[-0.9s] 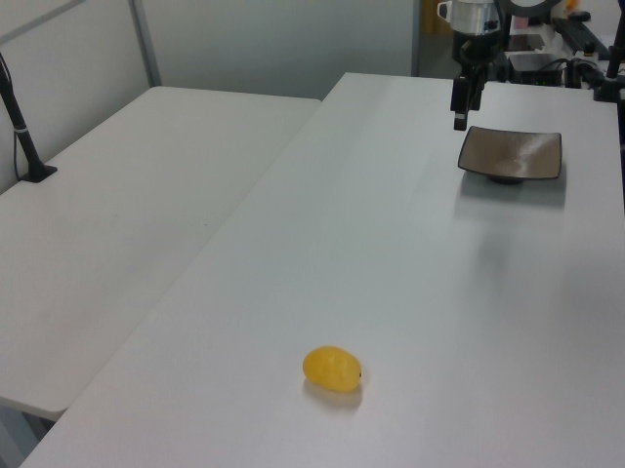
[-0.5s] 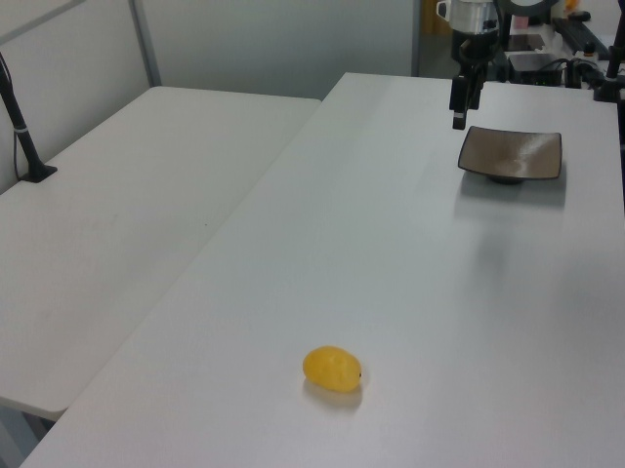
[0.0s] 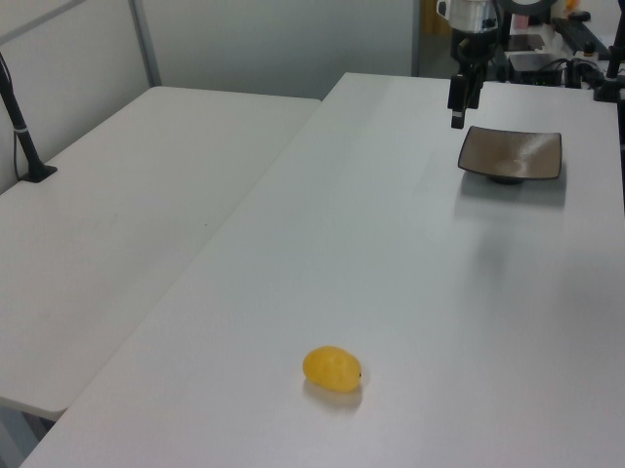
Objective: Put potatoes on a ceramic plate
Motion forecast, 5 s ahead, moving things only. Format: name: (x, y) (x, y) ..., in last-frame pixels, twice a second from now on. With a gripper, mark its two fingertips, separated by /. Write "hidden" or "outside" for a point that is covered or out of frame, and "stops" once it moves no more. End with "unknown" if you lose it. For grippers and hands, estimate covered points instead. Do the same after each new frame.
yellow potato: (332, 370) (332, 370) (332, 370) (332, 370) (332, 370) (332, 370) (328, 369) (318, 324) (355, 268) (412, 217) (452, 154)
gripper: (473, 110)/(458, 129) (469, 122)/(449, 138) (415, 158)/(390, 173) (356, 258)/(328, 274) (352, 326)/(325, 351) (346, 342)/(320, 370) (342, 364)/(321, 390) (323, 325)/(303, 343) (362, 267)/(346, 285) (422, 211)/(415, 232) (457, 149)/(453, 167)

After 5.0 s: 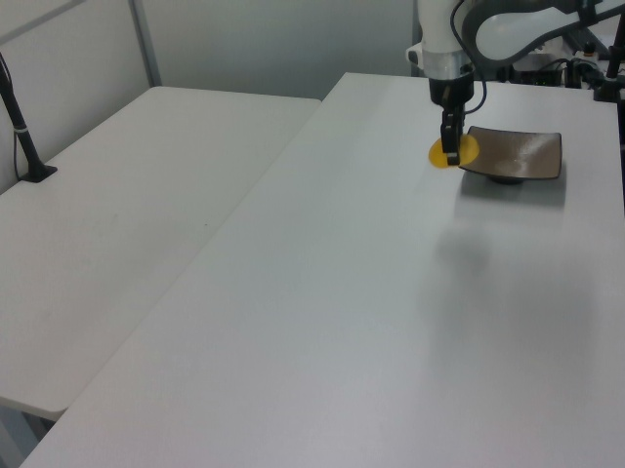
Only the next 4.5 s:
yellow potato: (454, 151) (492, 132) (509, 159) (506, 161) stops
gripper: (459, 147)/(455, 165) (499, 127)/(497, 143) (502, 133)/(500, 156) (493, 109)/(486, 130) (477, 90)/(463, 106) (460, 117)/(445, 135) (460, 123)/(446, 142) (462, 120)/(448, 138) (463, 117)/(449, 135) (464, 113)/(450, 131)

